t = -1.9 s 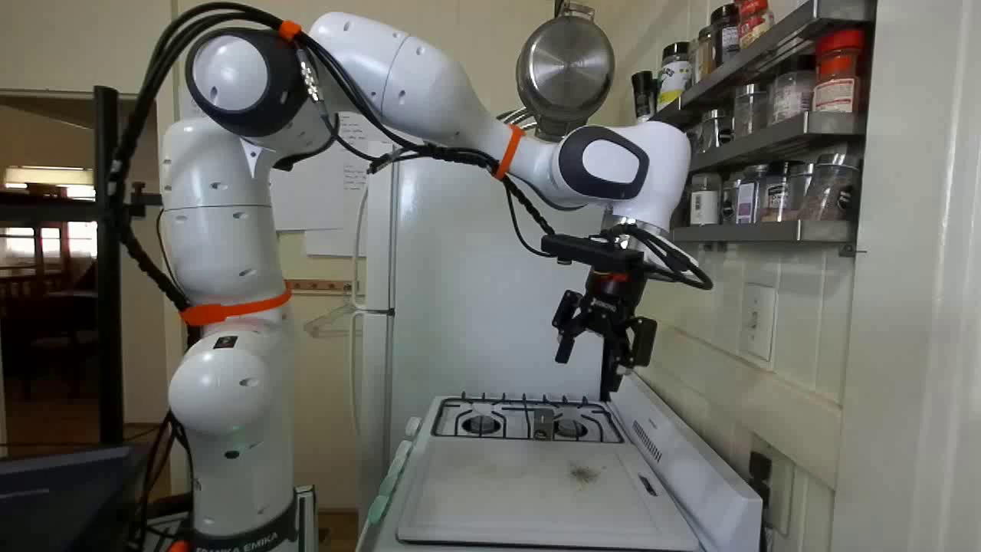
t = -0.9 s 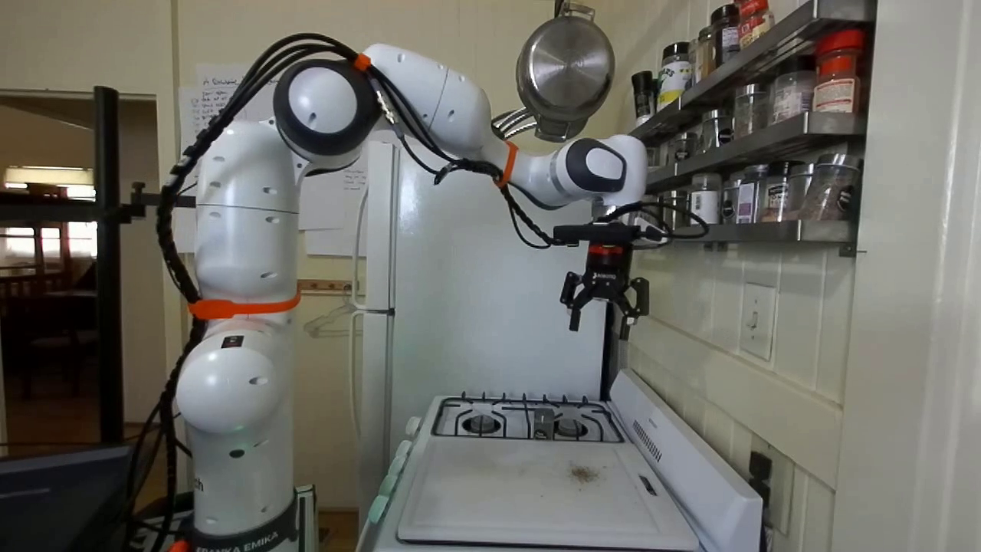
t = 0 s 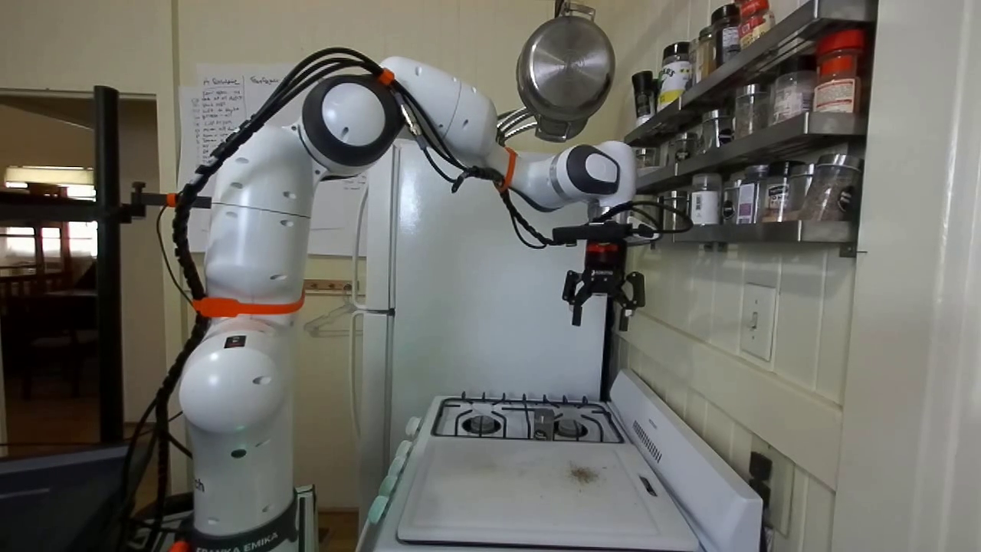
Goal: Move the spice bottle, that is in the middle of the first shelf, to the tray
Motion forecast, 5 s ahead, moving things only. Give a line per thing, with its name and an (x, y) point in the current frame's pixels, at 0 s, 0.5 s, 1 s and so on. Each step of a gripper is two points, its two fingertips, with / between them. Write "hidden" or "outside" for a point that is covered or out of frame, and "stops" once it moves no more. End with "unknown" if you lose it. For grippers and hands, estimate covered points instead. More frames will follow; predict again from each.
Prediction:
gripper: (622, 331)/(579, 327) (624, 324)/(582, 323) (617, 288)/(583, 295) (634, 275)/(603, 286) (640, 260)/(611, 275) (643, 240)/(615, 258) (651, 227)/(622, 247) (656, 227)/(626, 247) (659, 215)/(629, 234) (662, 209)/(633, 226) (669, 209)/(640, 226)

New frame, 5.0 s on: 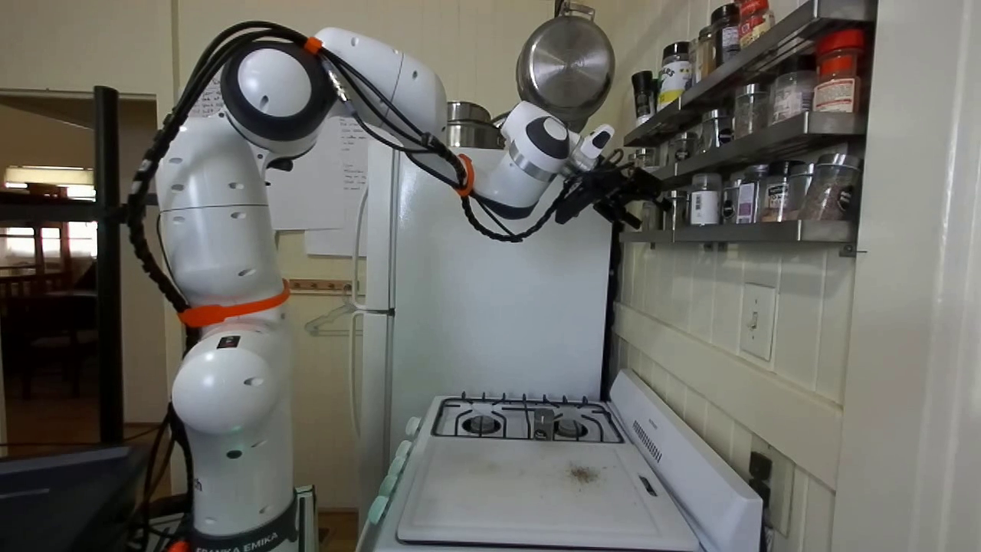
gripper: (669, 209)/(640, 226) (672, 207)/(643, 222) (676, 211)/(647, 223) (678, 210)/(649, 221) (677, 216)/(658, 222) (679, 212)/(650, 222) (678, 211)/(650, 221) (677, 210)/(649, 219) (678, 208)/(651, 217) (680, 211)/(655, 217) (686, 214)/(661, 219)

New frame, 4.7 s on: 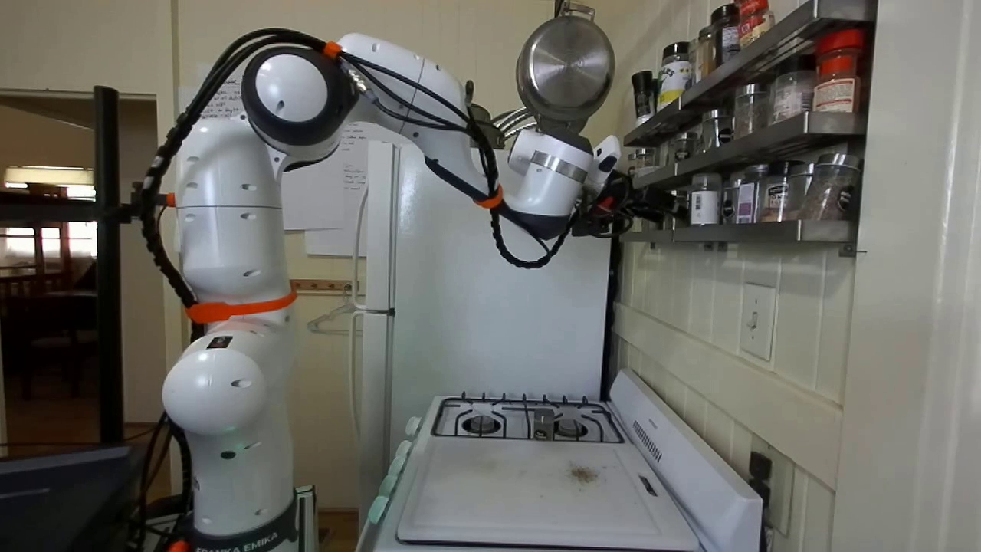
glass spice bottle with black label: (676, 209) (676, 209) (676, 209) (676, 208) (675, 206) (673, 205) (669, 204) (663, 204) (650, 204) (637, 213) (636, 233)
gripper: (684, 215)/(659, 220) (687, 214)/(665, 218) (686, 217)/(673, 219) (687, 215)/(674, 217) (683, 204)/(670, 206) (682, 205)/(670, 208) (678, 209)/(666, 211) (671, 203)/(660, 206) (657, 206)/(647, 209) (642, 215)/(632, 218) (642, 239)/(632, 242)

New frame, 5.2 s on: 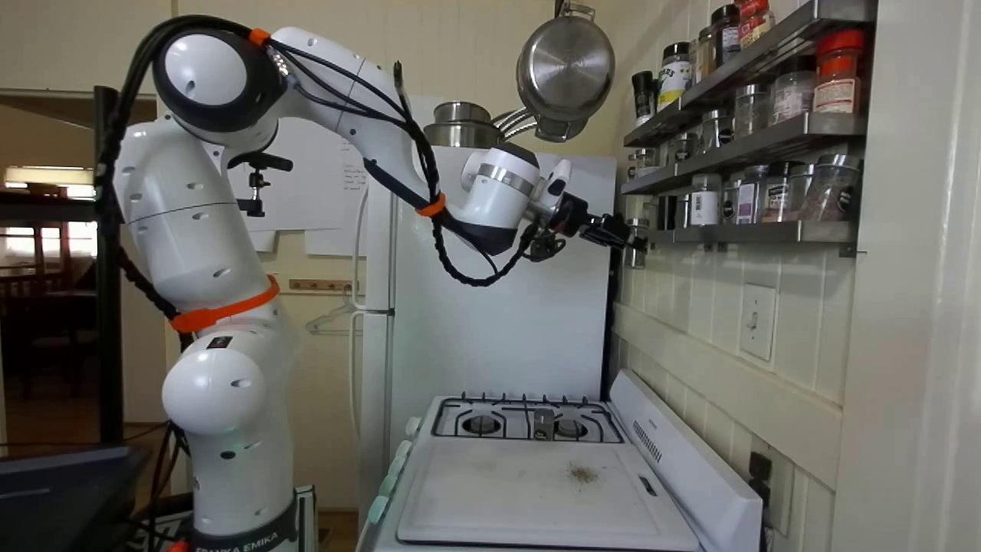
glass spice bottle with black label: (636, 242) (635, 247) (636, 250) (634, 252) (621, 264) (614, 287) (606, 307) (598, 334) (583, 373) (581, 377) (583, 397)
gripper: (643, 246)/(633, 249) (642, 253)/(632, 255) (642, 253)/(632, 255) (642, 253)/(636, 255) (625, 266)/(623, 265) (617, 289)/(619, 285) (606, 311)/(613, 306) (598, 338)/(607, 333) (581, 373)/(592, 370) (579, 379)/(591, 376) (580, 399)/(594, 397)

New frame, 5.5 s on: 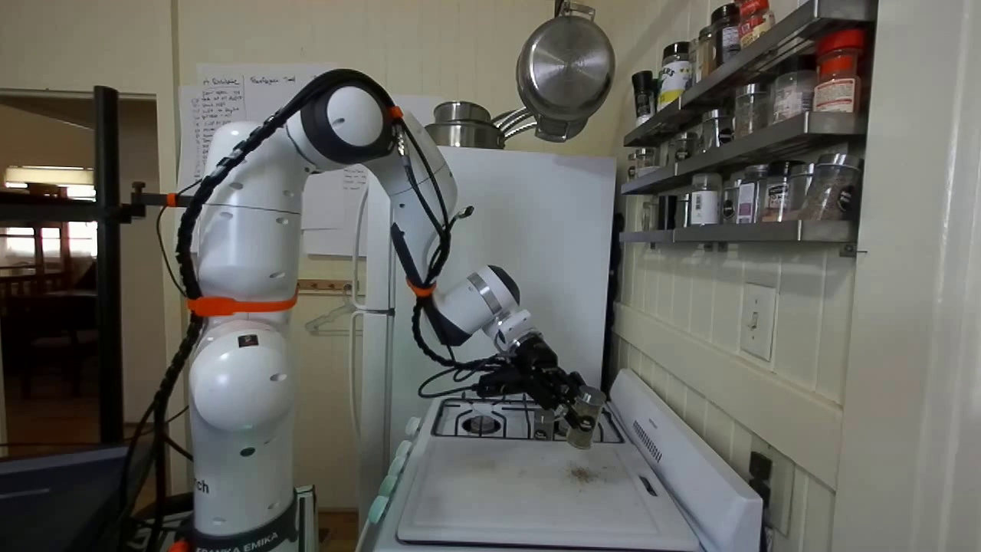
glass spice bottle with black label: (586, 419) (593, 434) (595, 452) (593, 468) (592, 477) stops
gripper: (581, 422)/(596, 419) (590, 438)/(604, 433) (593, 455)/(607, 450) (591, 470)/(605, 465) (589, 481)/(603, 476) (591, 479)/(606, 475) (592, 478)/(608, 473) (584, 471)/(612, 462) (588, 459)/(615, 449) (587, 444)/(615, 433) (583, 437)/(609, 427)

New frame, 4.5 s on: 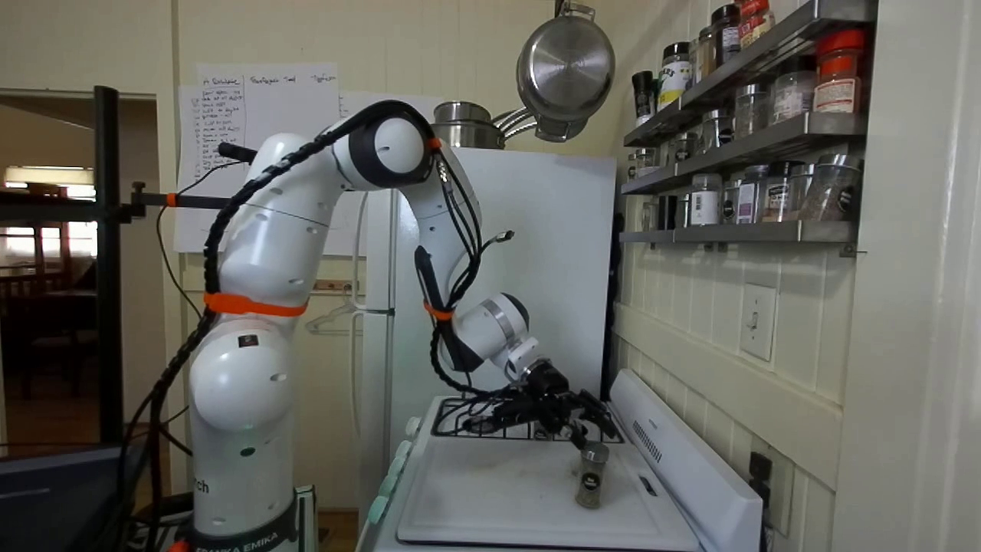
gripper: (587, 443)/(614, 433) (583, 437)/(609, 426) (578, 429)/(603, 415) (578, 432)/(601, 415) (578, 434)/(598, 420) (571, 433)/(588, 422) (571, 429)/(578, 420) (589, 434)/(583, 419) (610, 457)/(591, 436) (618, 493)/(591, 470) (620, 487)/(591, 466)

